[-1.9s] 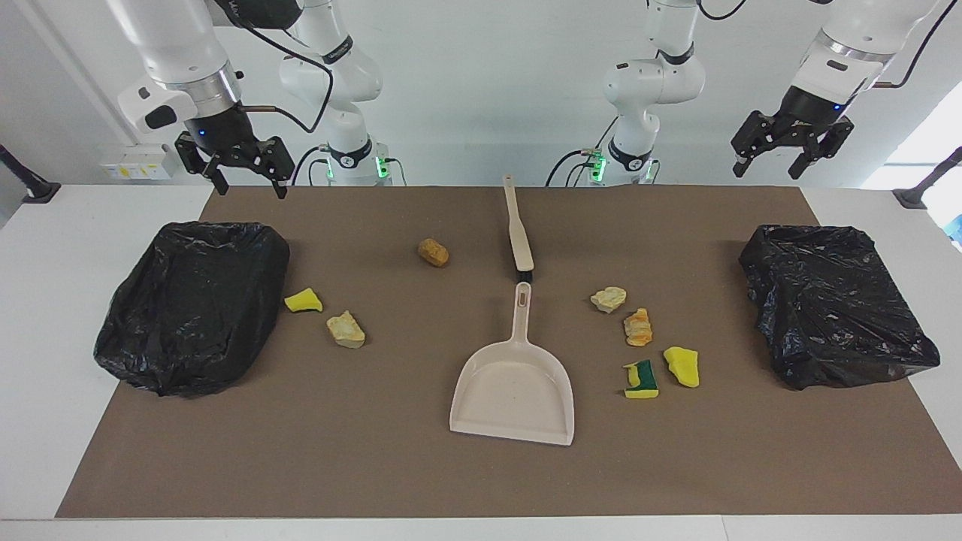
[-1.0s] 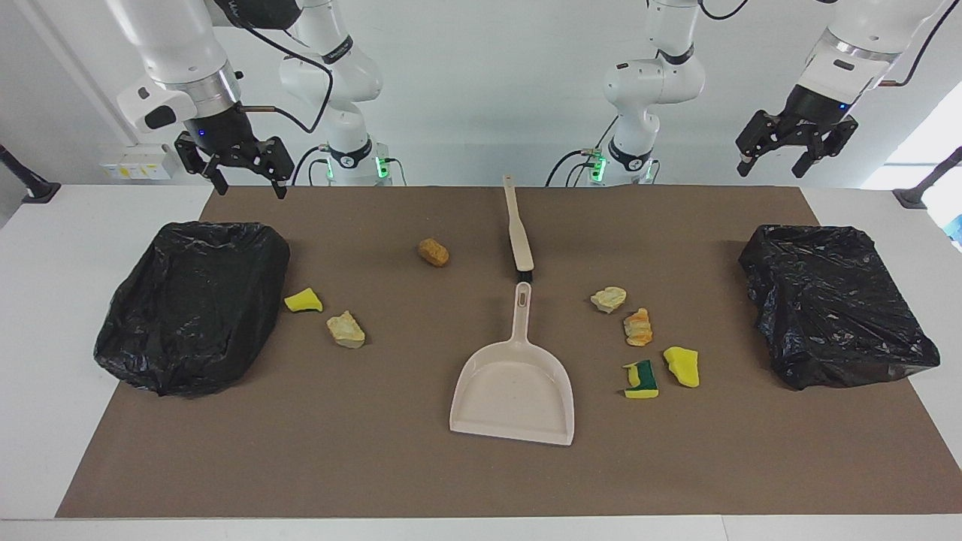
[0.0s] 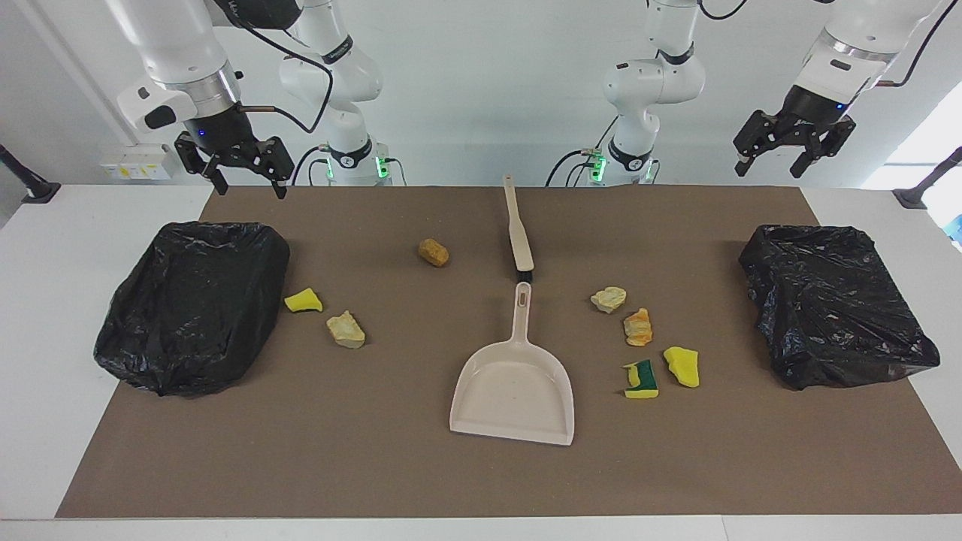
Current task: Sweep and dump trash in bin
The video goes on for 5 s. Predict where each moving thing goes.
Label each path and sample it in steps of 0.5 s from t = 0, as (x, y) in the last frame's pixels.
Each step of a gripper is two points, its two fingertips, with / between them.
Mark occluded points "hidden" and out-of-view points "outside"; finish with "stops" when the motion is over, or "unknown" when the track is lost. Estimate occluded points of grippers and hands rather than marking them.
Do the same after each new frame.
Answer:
beige hand brush: (519, 233) (519, 233) (519, 233) (519, 233) (519, 233) (519, 233) (519, 233) (519, 233) (540, 233) (639, 237) (702, 275)
robot's left gripper: (743, 172)/(794, 173) (703, 180)/(754, 183) (643, 219)/(692, 222) (574, 228)/(618, 232) (526, 220)/(565, 224) (505, 212)/(540, 215) (501, 211)/(526, 212) (510, 212)/(520, 213) (552, 206)/(563, 206) (631, 206)/(642, 207) (692, 245)/(705, 245)
robot's right gripper: (226, 192)/(281, 195) (226, 192)/(281, 195) (225, 191)/(279, 196) (233, 200)/(287, 203) (259, 205)/(312, 206) (311, 243)/(362, 239) (377, 281)/(425, 280) (431, 302)/(477, 305) (478, 324)/(522, 329) (503, 322)/(545, 328) (513, 328)/(529, 330)

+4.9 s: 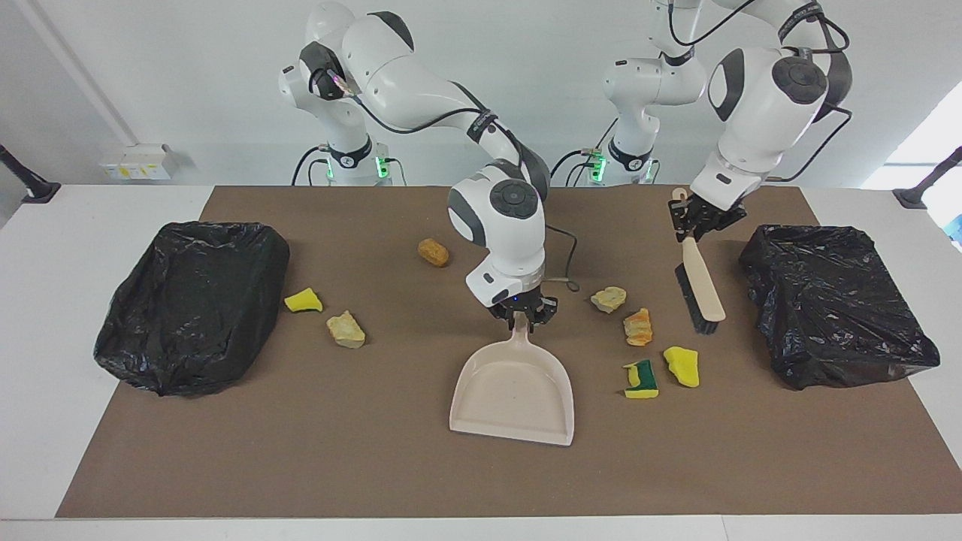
beige dustpan: (514, 383) (515, 377) (525, 374) (525, 374) (498, 337) (487, 332) (483, 325) stops
beige hand brush: (696, 270) (738, 305) (746, 335) (747, 337) (706, 343) (691, 331) (690, 310) (670, 296) (624, 292) (551, 281) (586, 290)
yellow sponge piece: (682, 365) (682, 365) (682, 365) (682, 365) (679, 365) (655, 357) (628, 346) (612, 340) (608, 341) (557, 354) (549, 356)
green and yellow sponge piece: (640, 379) (640, 379) (640, 379) (640, 379) (640, 379) (633, 377) (617, 374) (607, 373) stops
orange bread piece: (637, 326) (637, 326) (637, 326) (637, 326) (637, 326) (634, 324) (626, 318) (613, 315) (594, 317) (553, 324) (546, 322)
pale beige lump: (609, 299) (609, 299) (609, 299) (609, 299) (609, 299) (608, 298) (607, 297) (600, 294) (588, 288) (540, 272) (533, 272)
robot's left gripper: (682, 240)/(695, 240) (722, 275)/(735, 274) (726, 306)/(739, 306) (717, 319)/(728, 317) (675, 311)/(686, 310) (629, 290)/(641, 290) (680, 283)/(691, 280) (638, 271)/(648, 269) (574, 264)/(584, 263) (534, 253)/(545, 254) (565, 259)/(575, 259)
robot's right gripper: (511, 328)/(532, 330) (512, 320)/(527, 321) (496, 320)/(509, 316) (460, 318)/(470, 308) (437, 315)/(443, 303) (427, 318)/(431, 305) (432, 314)/(434, 301) stops

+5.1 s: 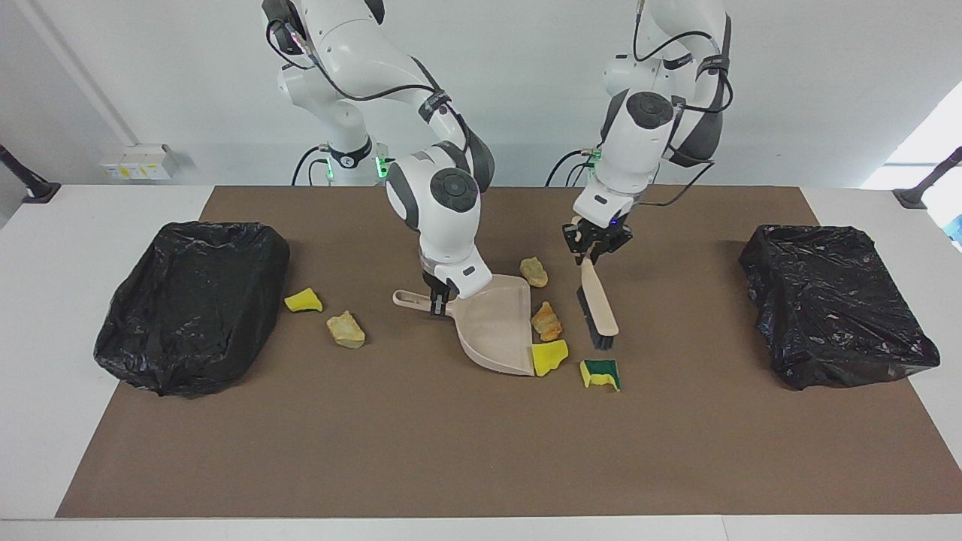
beige dustpan: (486, 320) (483, 320) (476, 318) (472, 315) (476, 315) (478, 317) (468, 309) (455, 296) (454, 287) (460, 288) (476, 290)
beige hand brush: (594, 292) (645, 328) (636, 345) (599, 329) (545, 293) (546, 288) (571, 274) (577, 253) (546, 254) (528, 255) (511, 263)
yellow sponge piece: (549, 356) (549, 356) (549, 356) (542, 355) (510, 346) (499, 344) (492, 333) (481, 316) (478, 305) (483, 308) (496, 315)
green and yellow sponge piece: (600, 374) (600, 374) (598, 372) (576, 356) (521, 318) (506, 309) (496, 302) (478, 287) (472, 280) (469, 282) (463, 289)
orange bread piece: (546, 322) (546, 322) (546, 322) (546, 321) (519, 294) (513, 286) (506, 280) (493, 269) (490, 264) (485, 265) (472, 267)
pale beige lump: (534, 272) (534, 272) (534, 272) (534, 272) (530, 267) (530, 265) (531, 266) (529, 266) (523, 268) (509, 274) (486, 286)
robot's left gripper: (580, 263)/(591, 263) (647, 306)/(660, 307) (629, 318)/(641, 321) (581, 284)/(591, 288) (532, 257)/(542, 261) (545, 262)/(555, 261) (563, 243)/(571, 237) (540, 235)/(549, 231) (508, 231)/(517, 228) (482, 238)/(491, 237) (490, 238)/(500, 237)
robot's right gripper: (437, 315)/(439, 303) (431, 319)/(432, 306) (422, 316)/(423, 304) (422, 311)/(423, 298) (425, 312)/(426, 299) (426, 317)/(426, 304) (407, 312)/(405, 299) (406, 299)/(404, 287) (406, 293)/(404, 281) (424, 290)/(423, 279) (428, 292)/(428, 280)

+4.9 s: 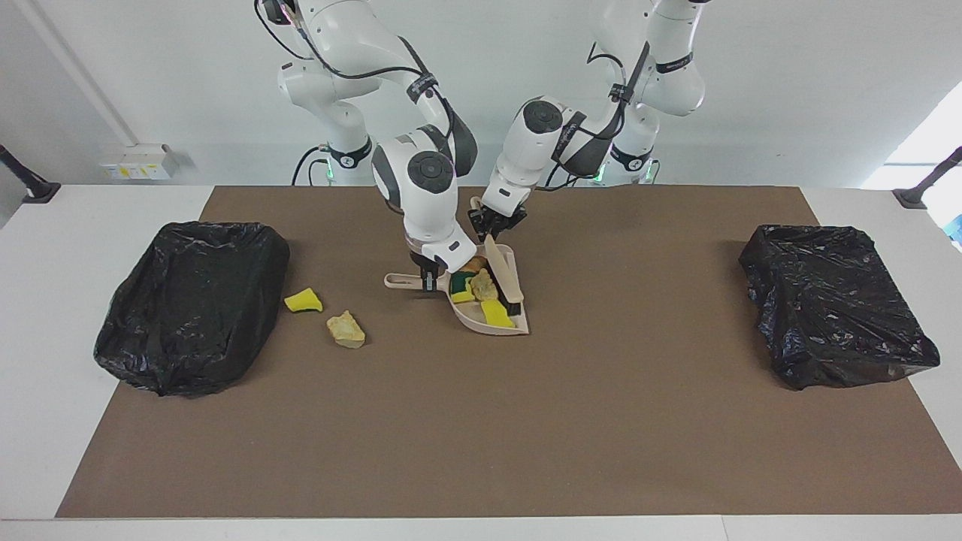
beige dustpan: (476, 290) (475, 292) (436, 289) (392, 291) (299, 293) (152, 253) (145, 247) (138, 240) (130, 235) (147, 239) (121, 236)
beige hand brush: (501, 263) (538, 261) (576, 242) (569, 242) (545, 246) (535, 250) stops
yellow sponge piece: (496, 314) (496, 317) (460, 316) (414, 322) (309, 327) (156, 286) (147, 280) (142, 274) (141, 270) (162, 275) (145, 271)
green and yellow sponge piece: (463, 287) (461, 293) (424, 290) (381, 294) (287, 291) (142, 249) (137, 240) (148, 235) (150, 233) (172, 239) (151, 234)
orange bread piece: (472, 266) (473, 269) (439, 263) (401, 267) (320, 266) (180, 231) (182, 235) (223, 284) (225, 304) stops
pale beige lump: (484, 286) (490, 287) (455, 283) (414, 287) (324, 290) (185, 257) (187, 253) (234, 250) stops
robot's left gripper: (481, 240)/(491, 239) (527, 232)/(538, 230) (565, 211)/(576, 211) (539, 220)/(550, 220) (524, 223)/(534, 223) (523, 225)/(533, 225) (522, 228)/(534, 228) (515, 229)/(550, 229) (561, 242)/(601, 238) (625, 249)/(665, 247) (685, 248)/(727, 247)
robot's right gripper: (429, 291)/(429, 280) (422, 293)/(422, 281) (381, 288)/(383, 276) (269, 290)/(276, 277) (135, 258)/(145, 245) (74, 226)/(84, 213) (78, 206)/(91, 195) (70, 197)/(81, 185) (55, 190)/(67, 178) (85, 206)/(95, 194) (56, 195)/(65, 181)

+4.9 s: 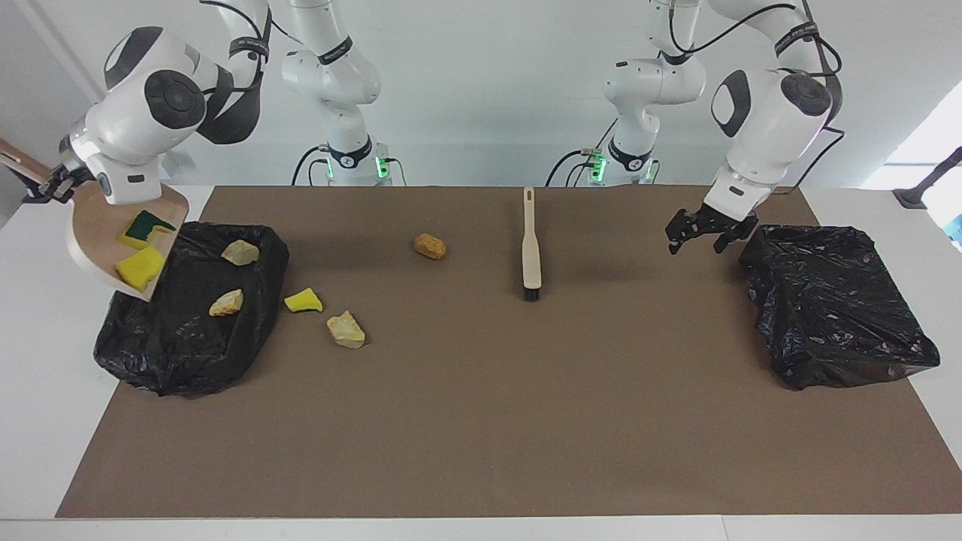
beige dustpan: (119, 233) (124, 240) (119, 230) (168, 231) (275, 255) (346, 275) (395, 305) (439, 335) (493, 380) (502, 388) (502, 388)
yellow sponge piece: (140, 267) (162, 288) (168, 302) stops
green and yellow sponge piece: (147, 230) (172, 257) (195, 281) stops
robot's left gripper: (677, 251)/(719, 250) (715, 222)/(761, 221) (722, 192)/(771, 192) (729, 187)/(778, 187) (733, 184)/(784, 184) (739, 185)/(789, 185) (741, 195)/(790, 194) (740, 196)/(790, 195) (743, 200)/(793, 199) (745, 203)/(795, 202) (733, 234)/(783, 233)
robot's right gripper: (48, 189)/(58, 176) (51, 194)/(60, 179) (58, 186)/(68, 172) (121, 197)/(132, 185) (210, 217)/(222, 206) (305, 227)/(319, 219) (386, 255)/(401, 251) (462, 296)/(477, 295) (491, 332)/(506, 331) (488, 329)/(524, 326) (467, 296)/(515, 293)

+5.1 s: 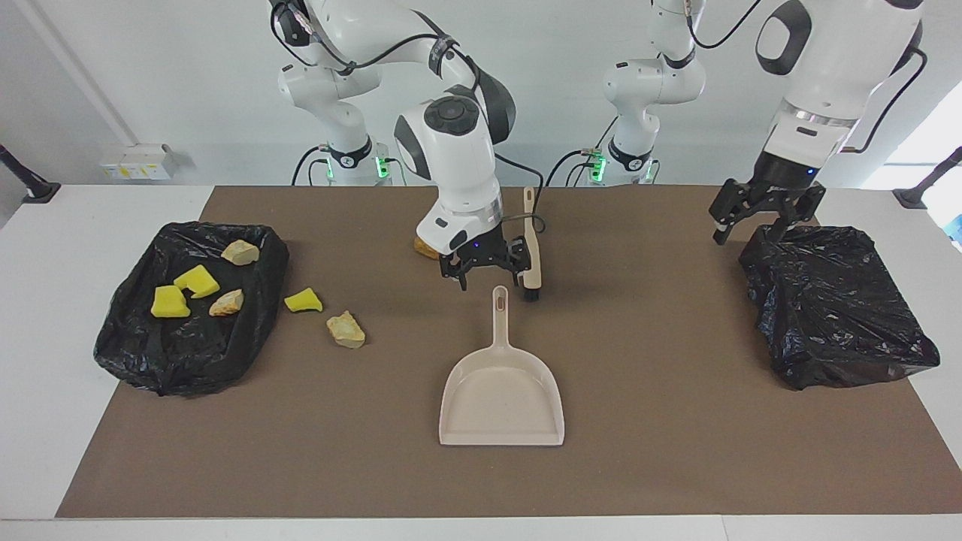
beige dustpan: (502, 388) (502, 388) (502, 388) (502, 388) (502, 388) (505, 390) (516, 389) (531, 381) (579, 361) (604, 314) (606, 305)
beige hand brush: (531, 251) (531, 251) (531, 251) (531, 251) hidden hidden hidden (501, 237) (450, 235) (359, 254) (341, 257)
robot's left gripper: (720, 242)/(769, 241) (625, 278)/(676, 283) (534, 309)/(582, 316) (495, 321)/(539, 327) (480, 322)/(522, 328) (496, 329)/(513, 330) (518, 328)/(533, 330) (568, 311)/(583, 317) (658, 282)/(669, 294) (651, 270)/(657, 282) (606, 258)/(611, 270)
robot's right gripper: (466, 288)/(514, 285) (479, 243)/(524, 241) (499, 223)/(540, 224) (514, 229)/(552, 232) (513, 227)/(545, 229) (515, 223)/(536, 224) (520, 221)/(530, 222) (486, 205)/(497, 207) (415, 203)/(426, 206) (335, 226)/(346, 230) (282, 240)/(293, 242)

